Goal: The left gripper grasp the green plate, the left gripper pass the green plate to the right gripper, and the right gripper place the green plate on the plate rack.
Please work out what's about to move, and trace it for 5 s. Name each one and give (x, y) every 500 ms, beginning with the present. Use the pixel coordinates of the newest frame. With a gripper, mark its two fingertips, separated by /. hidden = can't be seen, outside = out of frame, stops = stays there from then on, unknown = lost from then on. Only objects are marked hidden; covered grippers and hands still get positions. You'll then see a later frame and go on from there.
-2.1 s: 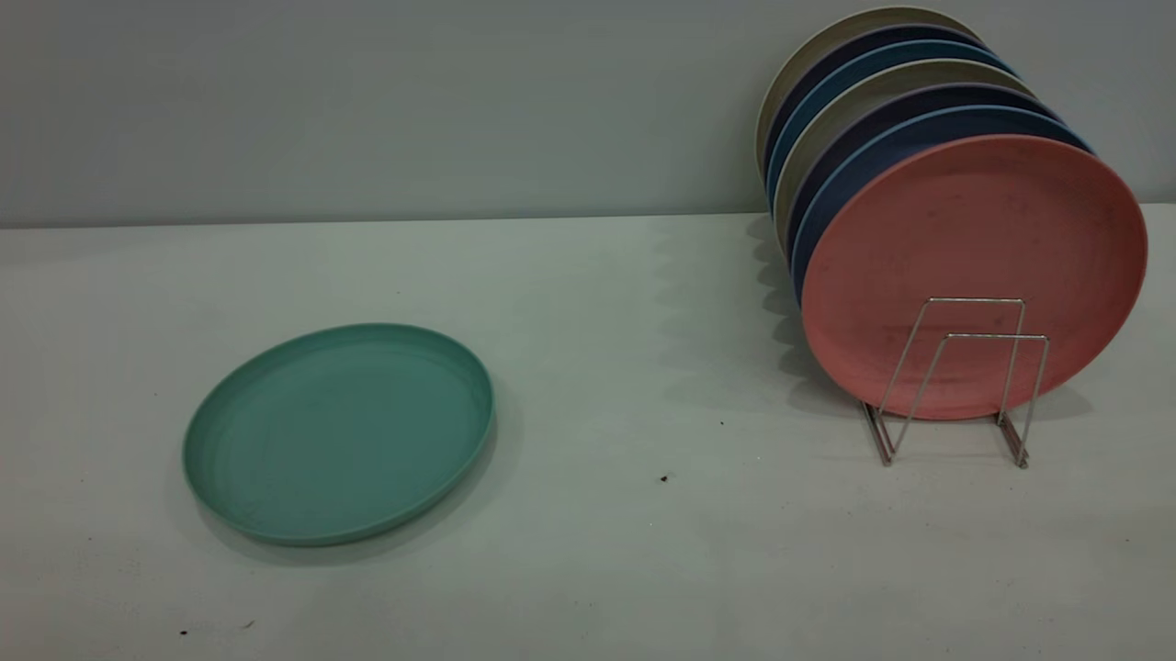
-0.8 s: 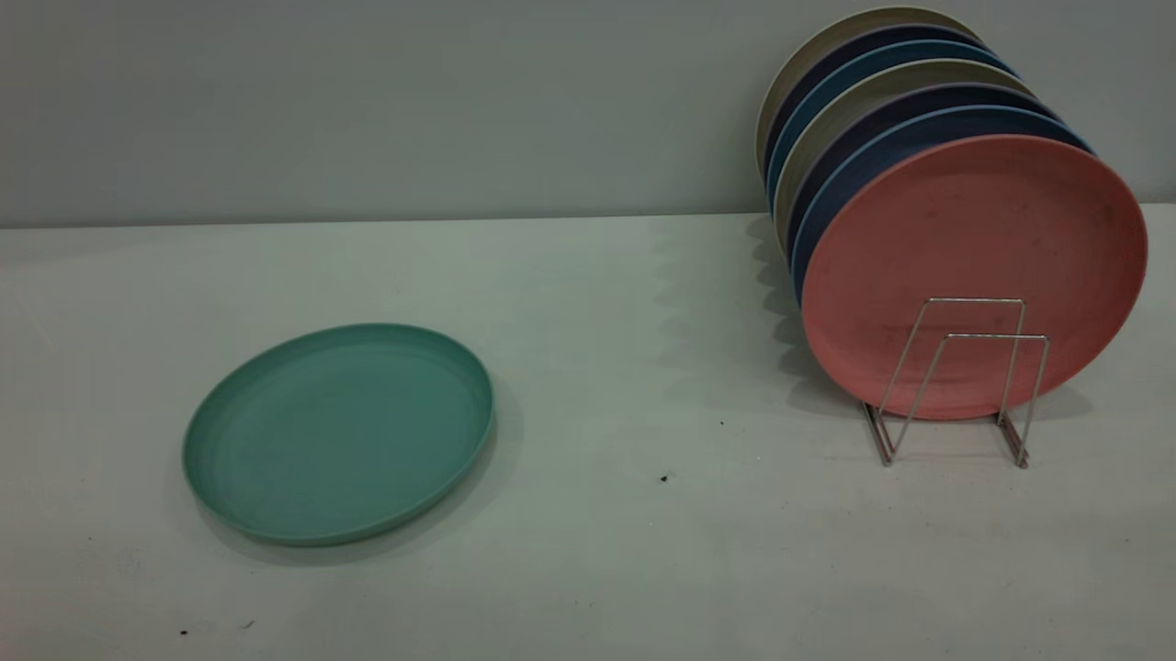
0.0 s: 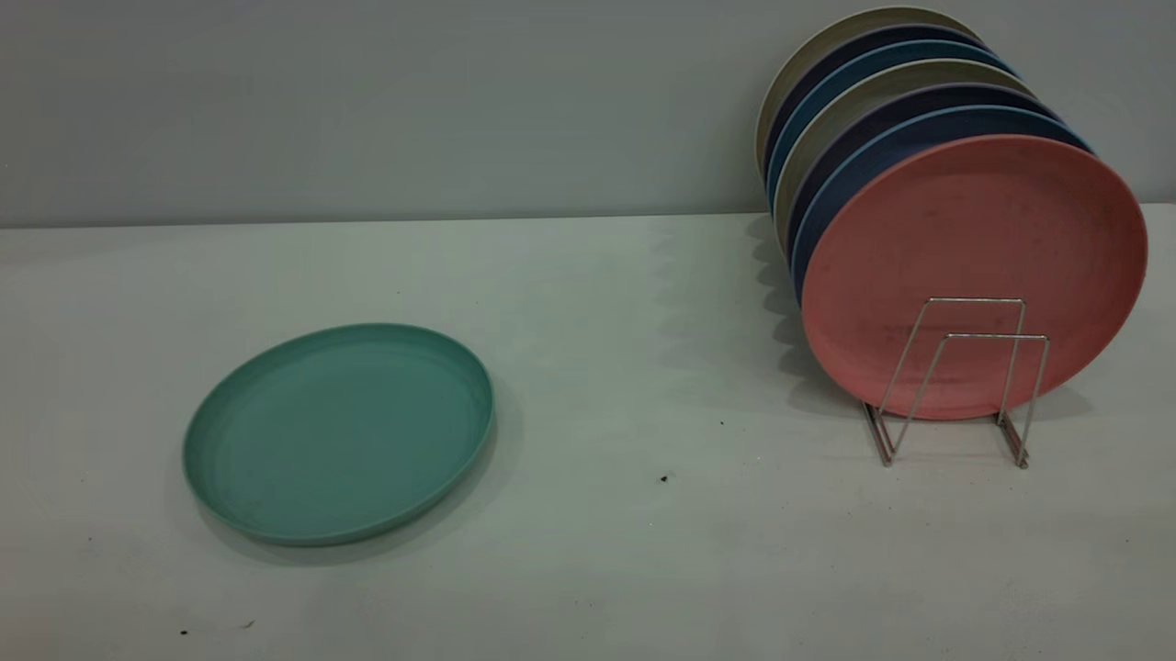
green plate: (340, 433) (340, 433) (340, 433) (340, 433) (340, 433) (340, 433) (340, 433) (350, 428) (374, 383) (399, 339) (435, 306)
left gripper: outside outside outside (182, 360)/(99, 398) (200, 394)/(126, 434) (229, 444)/(168, 489) (246, 446)/(191, 492) (256, 450)/(229, 481) (268, 403)/(247, 426) (281, 357)/(265, 371) (307, 322)/(296, 329)

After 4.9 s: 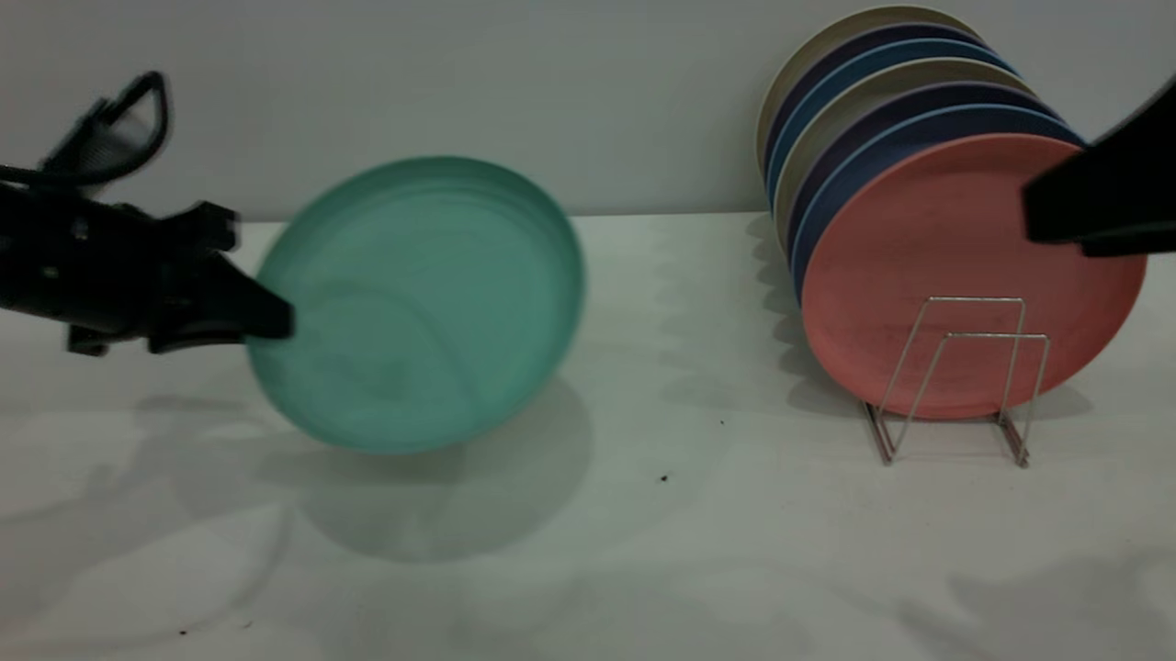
green plate: (417, 305) (493, 308) (568, 312) (635, 319) (691, 332) (721, 332) (733, 338) (719, 362) (827, 411) (894, 378) (970, 285)
left gripper: (290, 321)/(279, 329) (359, 323)/(347, 331) (428, 324)/(416, 333) (487, 329)/(474, 337) (534, 337)/(518, 345) (555, 331)/(540, 340) (568, 319)/(540, 340) (529, 378)/(475, 403) (337, 355)/(272, 374) (264, 315)/(195, 339) (237, 301)/(167, 329)
right gripper: (1025, 213)/(1082, 241) (950, 236)/(999, 265) (875, 259)/(916, 289) (826, 273)/(866, 302) (811, 276)/(859, 300) (821, 289)/(848, 302) (836, 304)/(851, 312) (822, 322)/(836, 327) (915, 353)/(929, 355) (969, 296)/(982, 299) (1040, 182)/(1053, 185)

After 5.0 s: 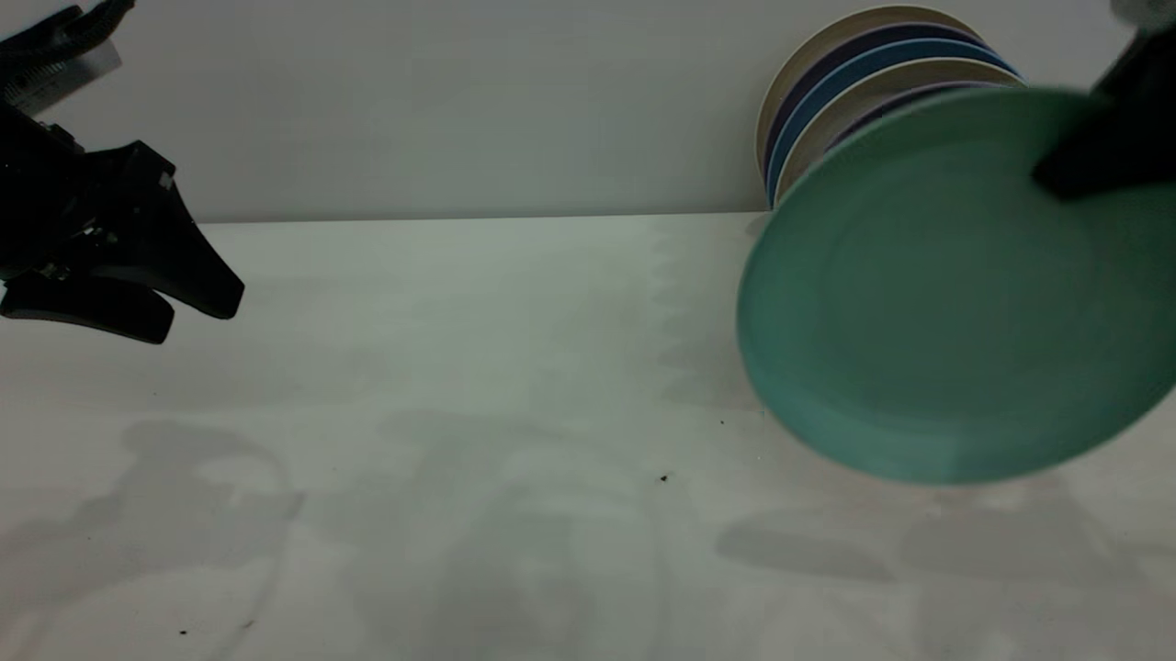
green plate: (970, 285) (1059, 166) (1036, 140) (1033, 155) (1026, 191) (1010, 238) (994, 292) (992, 310) stops
left gripper: (237, 301)/(167, 329) (214, 317)/(141, 339) (211, 321)/(136, 342) (211, 321)/(136, 342) (210, 321)/(138, 342) (210, 322)/(141, 343) (208, 327)/(137, 347) (55, 327)/(30, 352) outside outside outside
right gripper: (1040, 182)/(1053, 185) (1121, 35)/(1132, 41) (1088, 17)/(1099, 22) (1076, 49)/(1087, 53) (1062, 93)/(1073, 95) (1042, 126)/(1054, 127) (1026, 168)/(1050, 163) (1042, 204)/(1104, 202) outside outside outside

